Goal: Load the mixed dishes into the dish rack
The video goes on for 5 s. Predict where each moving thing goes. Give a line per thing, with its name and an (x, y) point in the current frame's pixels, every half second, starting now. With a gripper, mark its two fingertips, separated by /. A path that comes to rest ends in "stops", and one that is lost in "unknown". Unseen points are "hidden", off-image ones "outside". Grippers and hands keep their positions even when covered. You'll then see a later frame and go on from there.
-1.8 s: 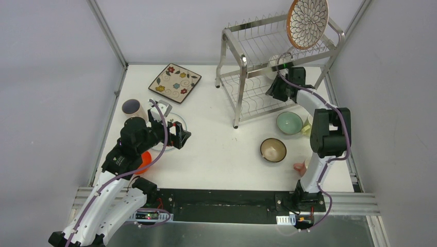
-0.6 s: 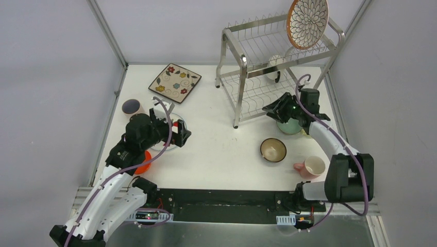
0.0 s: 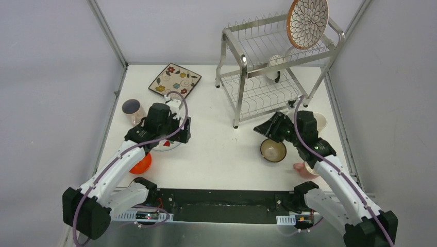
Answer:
iridescent pale pink mug: (135, 112) (135, 112) (135, 112) (135, 112) (135, 115) (135, 115) (135, 117) (138, 106) (159, 103) (173, 112) (184, 115)
robot's left gripper: (172, 131)/(189, 136) (177, 137)/(194, 140) (168, 118)/(186, 116) (136, 105)/(153, 102) (131, 106)/(145, 104) (137, 108)/(145, 107) (142, 110)/(142, 110) (144, 96)/(144, 96) (158, 94)/(159, 94) (170, 104)/(170, 104) (179, 107)/(179, 107)
robot's right gripper: (255, 128)/(259, 131) (258, 136)/(263, 138) (262, 141)/(267, 143) (262, 142)/(267, 144) (264, 142)/(269, 144) (264, 143)/(269, 145) (264, 143)/(269, 145) (264, 144)/(269, 146) (258, 143)/(262, 145) (247, 142)/(250, 144) (228, 143)/(232, 144)

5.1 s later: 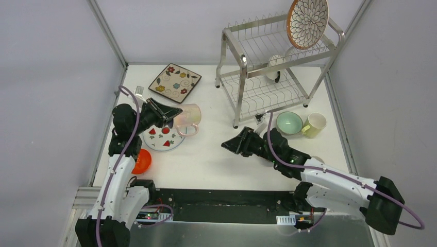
iridescent pale pink mug: (186, 116) (189, 114) (192, 113) (193, 111) (195, 110) (196, 109) (195, 108) (196, 108) (200, 115) (214, 121) (232, 127)
robot's left gripper: (180, 109)/(181, 108) (183, 107)/(183, 107) (185, 107)/(185, 106) (186, 104)/(186, 104) (187, 99)/(187, 99) (188, 102)/(188, 102) (188, 102)/(188, 102) (187, 103)/(187, 103) (189, 113)/(187, 106) (188, 121)/(190, 109) (186, 125)/(193, 115)
robot's right gripper: (222, 144)/(227, 145) (204, 134)/(210, 136) (192, 132)/(199, 135) (192, 130)/(200, 134) (189, 125)/(194, 129) (188, 123)/(192, 127) (186, 122)/(188, 126) (188, 122)/(188, 123) (192, 129)/(193, 131) (207, 135)/(208, 136) (226, 149)/(228, 150)

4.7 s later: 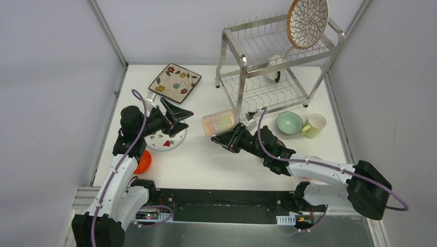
iridescent pale pink mug: (219, 123) (244, 131) (259, 126) (268, 113) (274, 101) (276, 89) (269, 83) (264, 78) (262, 75) stops
robot's left gripper: (188, 124)/(191, 112) (186, 127)/(195, 119) (183, 127)/(195, 126) (178, 127)/(192, 127) stops
robot's right gripper: (212, 138)/(213, 139) (239, 149)/(241, 150) (250, 141)/(253, 142) (264, 127)/(267, 128) (269, 115)/(272, 116) (270, 105)/(273, 106) (267, 102)/(270, 102) (262, 93)/(264, 93) (261, 91)/(267, 91) (264, 87)/(267, 87) (263, 82)/(266, 82)

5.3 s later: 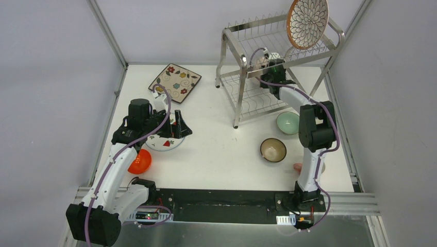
robot's left gripper: (178, 130)/(192, 131) (177, 130)/(192, 131) (177, 130)/(191, 130) (177, 130)/(191, 130) (177, 130)/(191, 130) (177, 130)/(191, 130) (177, 129)/(191, 130) (176, 129)/(190, 130) (169, 132)/(186, 131) (160, 140)/(176, 130) (141, 151)/(154, 138)
robot's right gripper: (262, 81)/(265, 81) (262, 79)/(265, 79) (262, 79)/(266, 79) (259, 81)/(266, 81) (257, 90)/(268, 90) (255, 97)/(268, 99) (256, 109)/(269, 113) (255, 120)/(267, 124) (256, 130)/(268, 134) (255, 135)/(265, 138) (253, 137)/(263, 140)

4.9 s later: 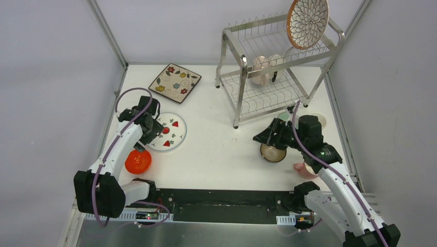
yellow-green mug: (314, 125) (314, 125) (314, 125) (314, 125) (314, 125) (314, 125) (315, 124) (310, 121) (304, 117) (264, 131) (229, 144)
robot's left gripper: (142, 150)/(155, 137) (141, 156)/(153, 145) (141, 151)/(155, 139) (147, 139)/(163, 129) (167, 134)/(182, 130) (171, 133)/(185, 131) stops
robot's right gripper: (254, 137)/(263, 141) (253, 136)/(263, 139) (262, 136)/(272, 143) (291, 126)/(303, 136) (314, 116)/(323, 124) (322, 118)/(329, 126) (321, 127)/(324, 131) (330, 124)/(332, 126) (312, 118)/(314, 120) (266, 132)/(268, 133) (235, 144)/(237, 144)

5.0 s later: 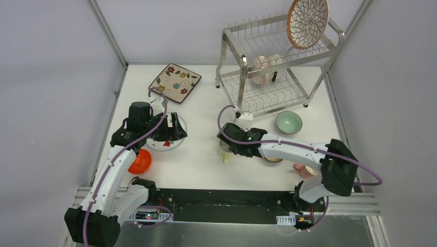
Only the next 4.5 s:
yellow-green mug: (229, 144) (218, 144) (218, 145) (218, 145) (218, 145) (217, 145) (214, 143) (212, 132) (213, 120) (213, 115)
robot's left gripper: (173, 135)/(187, 134) (176, 138)/(189, 136) (182, 140)/(193, 137) (193, 141)/(203, 139) (203, 139)/(213, 139) (207, 139)/(215, 139) (208, 141)/(209, 141) (204, 131)/(205, 131) (205, 121)/(205, 120) (207, 113)/(207, 113)
robot's right gripper: (235, 144)/(237, 144) (224, 143)/(229, 144) (216, 140)/(232, 143) (223, 141)/(243, 143) (229, 141)/(248, 142) (228, 142)/(248, 143) (227, 146)/(246, 145) (215, 151)/(232, 148) (204, 149)/(213, 146) (200, 140)/(202, 140)

